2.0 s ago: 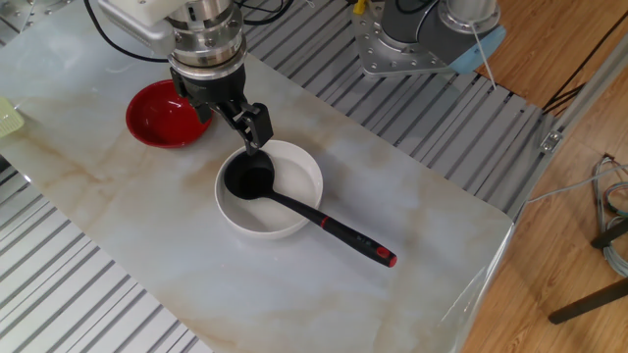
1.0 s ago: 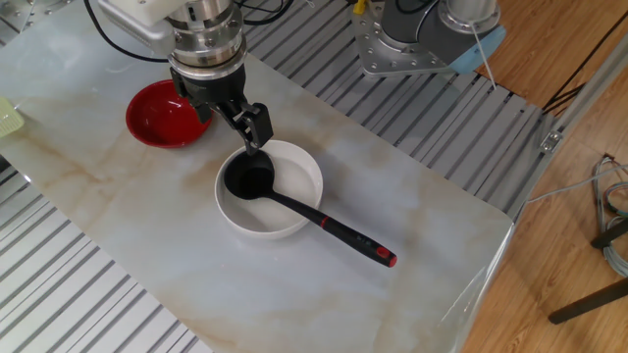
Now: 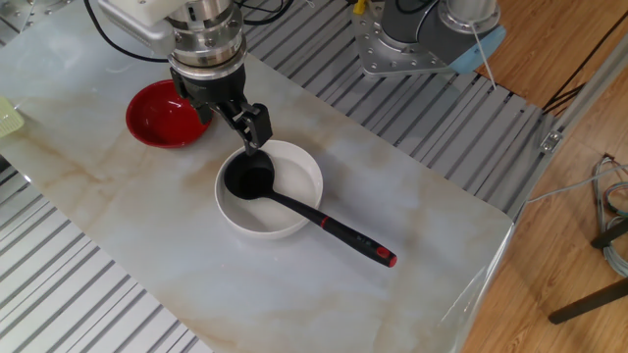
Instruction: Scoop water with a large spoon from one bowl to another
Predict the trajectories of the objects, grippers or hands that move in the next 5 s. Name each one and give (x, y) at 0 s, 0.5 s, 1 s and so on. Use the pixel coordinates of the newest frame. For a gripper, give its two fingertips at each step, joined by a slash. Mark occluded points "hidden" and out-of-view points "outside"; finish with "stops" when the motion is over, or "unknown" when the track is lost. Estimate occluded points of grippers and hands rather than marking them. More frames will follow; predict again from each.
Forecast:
gripper: (230, 139)/(230, 138) (228, 153)/(227, 153) (228, 160)/(228, 159) (226, 161)/(225, 161) (222, 163)/(221, 162) (242, 177)/(241, 177) (258, 186)/(250, 183) (275, 185)/(259, 182) (280, 188)/(258, 187) (291, 188)/(269, 189) (296, 193)/(270, 198)

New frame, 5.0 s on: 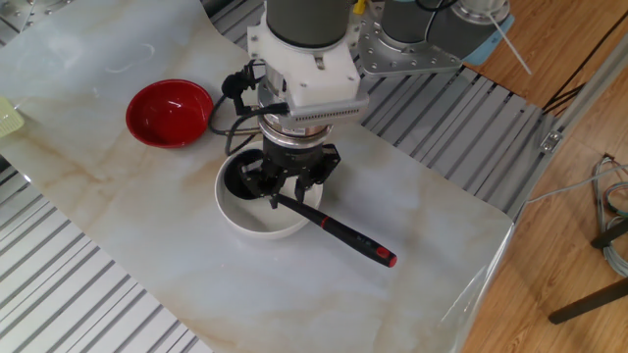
gripper: (298, 196)/(272, 201) (303, 194)/(276, 202) (316, 204)/(290, 212) (320, 199)/(294, 210) (327, 204)/(302, 216) (335, 204)/(311, 217) (348, 215)/(325, 229) (355, 220)/(332, 235) (350, 222)/(329, 238) (344, 222)/(323, 238) (343, 221)/(323, 236)

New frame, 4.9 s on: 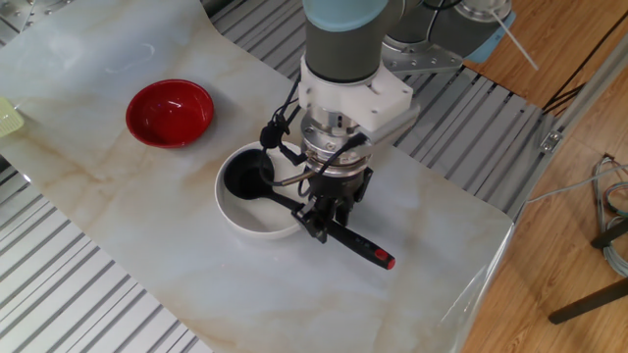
gripper: (343, 222)/(323, 237) (345, 220)/(324, 236) (353, 222)/(332, 237) (356, 224)/(335, 240) (355, 225)/(334, 241) (354, 226)/(333, 242) (352, 225)/(332, 240) (344, 231)/(338, 236) (343, 233)/(343, 234) (345, 234)/(345, 235) (349, 235)/(349, 236)

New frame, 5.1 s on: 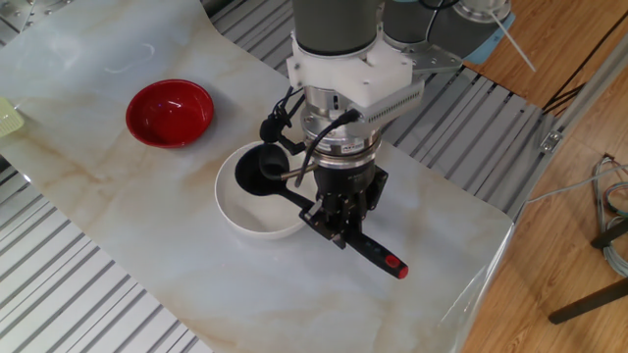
black ladle with red accents: (314, 210) (318, 212) (322, 215) (323, 214) (320, 205) (314, 197) (313, 197) (309, 191) (304, 185) (302, 181) (302, 176)
gripper: (350, 237)/(350, 237) (353, 238)/(352, 239) (356, 241)/(355, 242) (357, 241)/(357, 242) (356, 232)/(355, 233) (348, 222)/(347, 223) (347, 224)/(346, 225) (344, 218)/(343, 218) (337, 210)/(337, 210) (338, 211)/(337, 212) (338, 205)/(338, 205)

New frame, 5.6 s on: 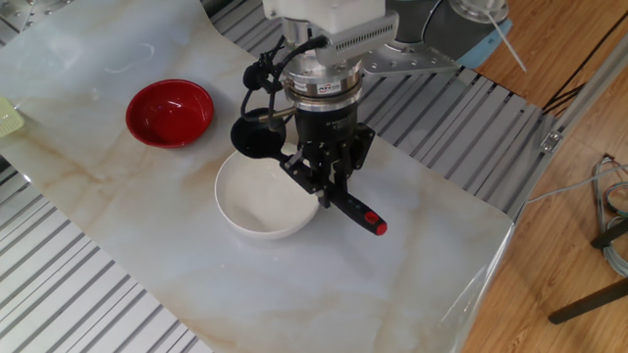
black ladle with red accents: (302, 170) (304, 171) (298, 164) (289, 153) (287, 154) (281, 151) (271, 142) (269, 141) (266, 136) (261, 126) (259, 124)
gripper: (335, 196)/(334, 197) (336, 198)/(335, 198) (332, 189)/(331, 190) (321, 178)/(320, 179) (320, 181)/(319, 181) (314, 177)/(314, 178) (303, 166)/(302, 166) (301, 166)/(300, 166) (298, 161)/(297, 161) (290, 145)/(289, 146) (290, 147)/(289, 147)

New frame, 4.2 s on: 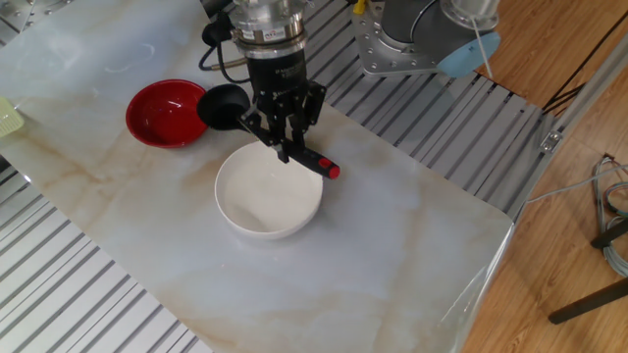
black ladle with red accents: (263, 130) (260, 124) (260, 126) (259, 123) (254, 111) (245, 101) (241, 100) (231, 100) (220, 99) (212, 103) (205, 109)
gripper: (295, 156)/(294, 156) (289, 144)/(289, 145) (289, 148)/(289, 148) (289, 148)/(288, 148) (285, 133)/(284, 133) (277, 123)/(276, 124) (271, 122)/(271, 123) (265, 122)/(264, 122) (252, 123)/(251, 123) (245, 123)/(244, 124) (237, 131)/(237, 131)

